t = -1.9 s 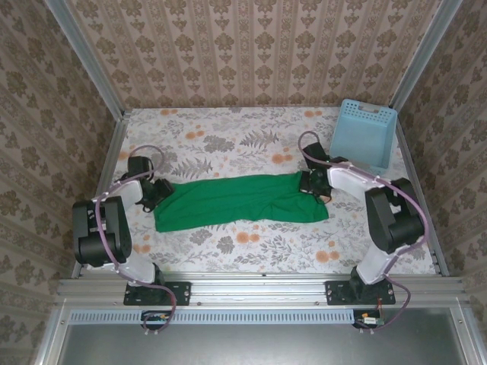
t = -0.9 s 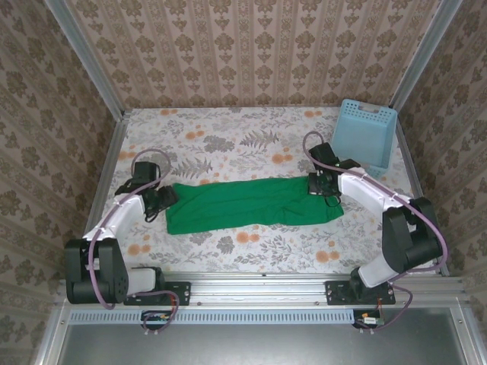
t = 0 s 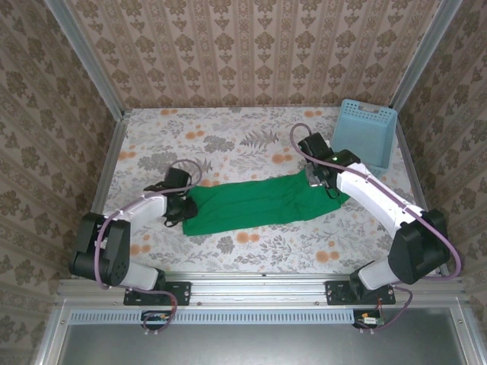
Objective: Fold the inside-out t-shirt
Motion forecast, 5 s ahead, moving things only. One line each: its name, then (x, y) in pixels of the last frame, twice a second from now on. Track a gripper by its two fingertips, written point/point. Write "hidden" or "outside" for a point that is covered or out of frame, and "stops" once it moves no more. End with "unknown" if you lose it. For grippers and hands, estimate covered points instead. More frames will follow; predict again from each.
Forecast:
green t-shirt: (265, 202) (262, 205) (250, 212) (246, 213) (245, 213) (244, 211) (244, 211) (240, 212) (236, 216) (235, 216) (232, 213)
robot's left gripper: (187, 215)/(191, 214) (208, 214)/(210, 214) (210, 218)/(211, 218) (211, 218)/(211, 218) (195, 217)/(202, 214) (206, 203)/(221, 201) (228, 209)/(233, 210) (200, 222)/(200, 222) (179, 227)/(192, 223) (195, 199)/(207, 198) (185, 185)/(187, 185)
robot's right gripper: (322, 174)/(323, 173) (292, 174)/(294, 174) (249, 192)/(250, 192) (233, 193)/(234, 193) (222, 193)/(235, 192) (272, 188)/(287, 188) (281, 191)/(296, 192) (267, 194)/(281, 193) (263, 195)/(276, 193) stops

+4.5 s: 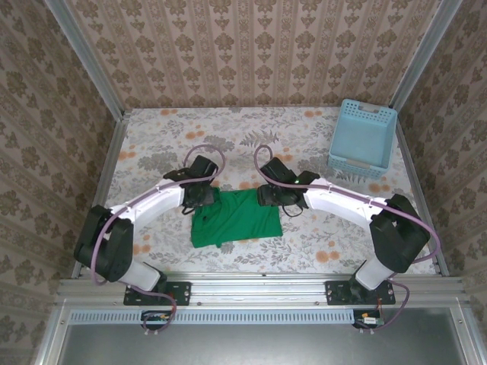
green t-shirt: (235, 216) (232, 213) (230, 212) (230, 213) (229, 211) (227, 207) (229, 206) (235, 205) (238, 209) stops
robot's left gripper: (195, 199)/(206, 197) (185, 185)/(187, 184) (172, 183)/(186, 180) (196, 186)/(207, 184) (197, 185)/(200, 184) (209, 172)/(222, 169) (191, 210)/(203, 206) (189, 200)/(199, 196) (209, 181)/(221, 178) (200, 200)/(209, 196) (215, 194)/(216, 193)
robot's right gripper: (263, 197)/(277, 195) (261, 197)/(275, 196) (261, 201)/(274, 199) (263, 207)/(273, 206) (264, 225)/(271, 224) (262, 219)/(275, 218) (258, 197)/(269, 196) (271, 208)/(279, 207) (266, 230)/(277, 228) (264, 232)/(273, 230) (264, 234)/(273, 232)

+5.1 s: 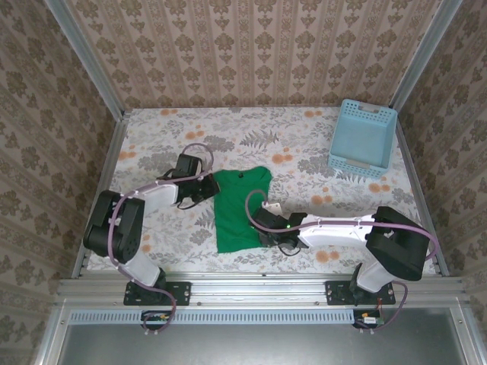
green t-shirt: (242, 209) (241, 207) (238, 208) (237, 208) (239, 207) (241, 207) (241, 211) (241, 214) (243, 205) (245, 196) (246, 200)
robot's left gripper: (218, 190)/(218, 190) (217, 185)/(218, 185) (206, 194)/(208, 192) (203, 197)/(212, 192) (221, 183)/(221, 183) (210, 185)/(217, 181) (218, 182)/(222, 180) (223, 187)/(223, 187) (218, 172)/(218, 172) (213, 129)/(213, 129) (228, 213)/(229, 213)
robot's right gripper: (264, 234)/(273, 232) (265, 235)/(274, 233) (266, 233)/(275, 231) (265, 202)/(278, 204) (255, 184)/(265, 186) (255, 182)/(271, 185) (259, 183)/(267, 185) (258, 190)/(259, 190) (263, 169)/(264, 170) (259, 117)/(260, 117) (266, 204)/(267, 204)

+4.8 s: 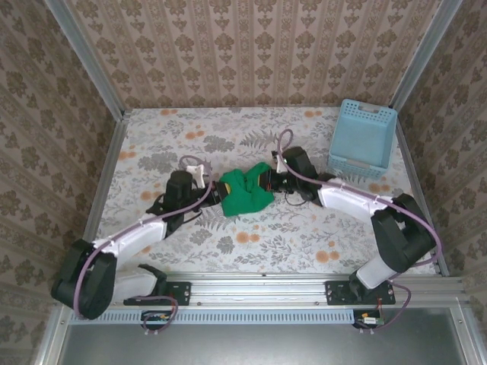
green t-shirt: (247, 191) (246, 208) (247, 204) (247, 203) (248, 204) (248, 204) (247, 205) (249, 187) (254, 157) (258, 133) (260, 131)
robot's left gripper: (229, 188)/(229, 188) (218, 209)/(218, 208) (221, 198)/(222, 198) (213, 196)/(220, 193) (217, 213)/(227, 211) (218, 221)/(221, 220) (182, 204)/(195, 200) (165, 203)/(187, 198) (164, 209)/(187, 202) stops
robot's right gripper: (260, 181)/(261, 181) (265, 198)/(266, 198) (270, 194)/(271, 195) (264, 189)/(275, 191) (268, 206)/(284, 206) (273, 214)/(280, 215) (258, 208)/(280, 203) (243, 205)/(266, 199) (251, 155)/(272, 153) (255, 136)/(275, 134) (256, 126)/(276, 126)

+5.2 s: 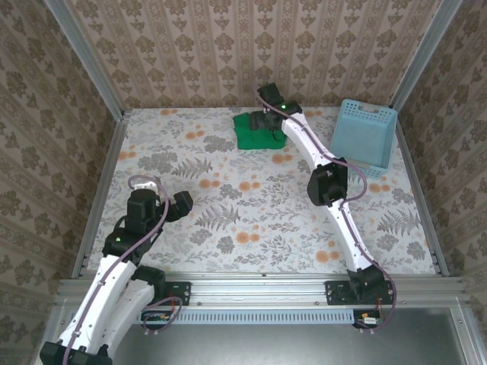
robot's left gripper: (161, 204)/(186, 196) (153, 191)/(180, 181) (143, 181)/(171, 176) (145, 180)/(172, 179) (145, 173)/(171, 172) stops
robot's right gripper: (256, 123)/(277, 123) (272, 145)/(300, 146) (324, 185)/(354, 185) (332, 179)/(361, 180) (325, 173)/(353, 172) (330, 169)/(356, 170) stops

